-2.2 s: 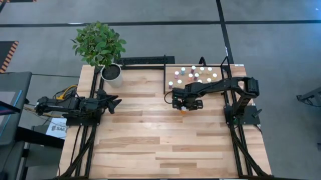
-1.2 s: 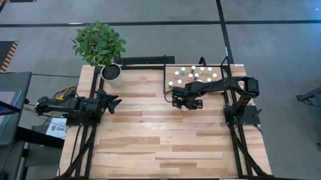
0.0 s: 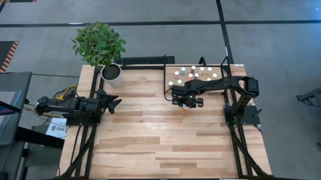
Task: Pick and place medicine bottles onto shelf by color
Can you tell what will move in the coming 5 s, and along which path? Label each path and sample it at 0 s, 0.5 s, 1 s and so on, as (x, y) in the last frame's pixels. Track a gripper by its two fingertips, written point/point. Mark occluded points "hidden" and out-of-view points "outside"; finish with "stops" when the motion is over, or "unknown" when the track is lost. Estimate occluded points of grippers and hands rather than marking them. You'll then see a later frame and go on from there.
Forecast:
orange medicine bottle with white cap: (185, 108) (186, 96) (189, 91) (189, 88) (188, 86) stops
robot's right gripper: (182, 107)/(189, 108) (183, 98)/(190, 99) (185, 91)/(192, 92) (187, 86)/(193, 88) (186, 84)/(192, 87) (185, 83)/(191, 86) (185, 83)/(191, 86) (184, 83)/(191, 86) (183, 82)/(193, 86) (187, 76)/(197, 79) (193, 77)/(198, 77)

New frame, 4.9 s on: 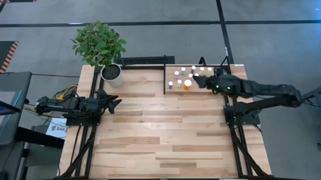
robot's left gripper: (119, 97)/(122, 100) (119, 97)/(122, 100) (119, 97)/(122, 100) (119, 97)/(122, 100) (119, 97)/(122, 100) (119, 97)/(122, 100) (119, 97)/(122, 100) (117, 92)/(120, 94) (109, 84)/(114, 85) (102, 81)/(107, 80) (95, 79)/(100, 77)
robot's right gripper: (193, 75)/(199, 76) (195, 90)/(196, 82) (195, 98)/(195, 90) (194, 100)/(195, 92) (193, 102)/(195, 94) (193, 102)/(195, 94) (193, 102)/(195, 94) (193, 102)/(195, 95) (195, 104)/(198, 97) (200, 90)/(204, 85) (206, 81)/(212, 77)

